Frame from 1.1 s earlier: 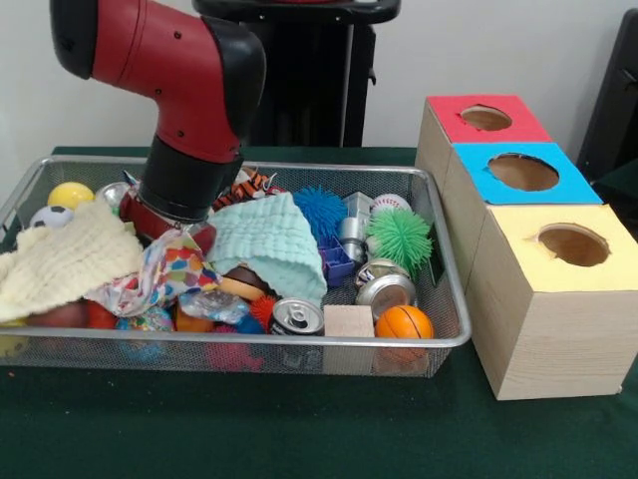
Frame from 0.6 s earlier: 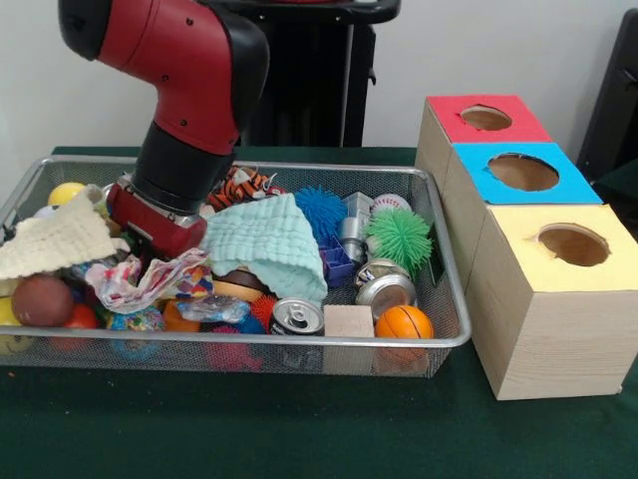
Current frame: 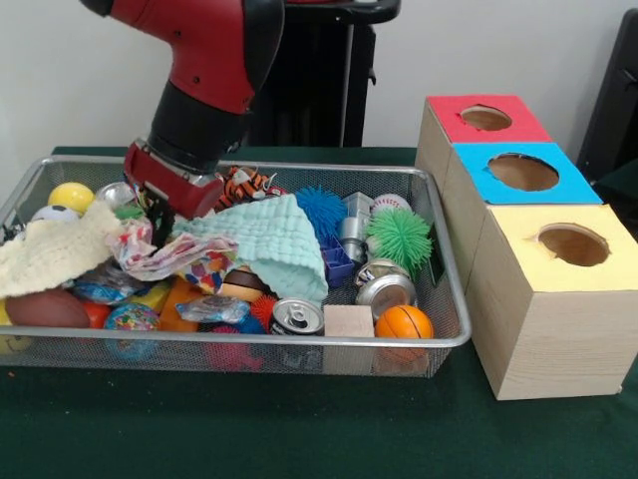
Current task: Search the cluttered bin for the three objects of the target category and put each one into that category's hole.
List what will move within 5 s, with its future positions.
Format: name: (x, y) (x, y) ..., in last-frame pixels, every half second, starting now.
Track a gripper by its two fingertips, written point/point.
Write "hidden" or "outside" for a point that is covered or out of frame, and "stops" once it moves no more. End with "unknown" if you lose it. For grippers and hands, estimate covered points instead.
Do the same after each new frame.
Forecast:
polka-dot cloth: (174, 255) (190, 234) (207, 217) (295, 210) (351, 214) (336, 217) stops
gripper: (139, 250)/(139, 250) (167, 220)/(167, 220) (232, 208)/(232, 208) (321, 178)/(321, 178) (395, 174)/(391, 171) (403, 181)/(377, 164) (382, 148)/(359, 128) (356, 131)/(332, 110) (277, 162)/(255, 137) (204, 224)/(185, 197) (194, 285)/(174, 257)

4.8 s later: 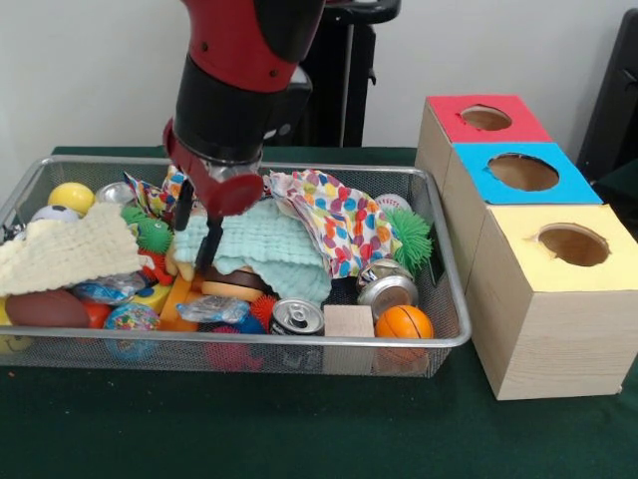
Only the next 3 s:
gripper: (194, 251)/(175, 224) (199, 313)/(177, 284) (213, 343)/(191, 314) (214, 344)/(192, 315) (219, 330)/(196, 301) (242, 314)/(218, 286) (275, 316)/(250, 289)

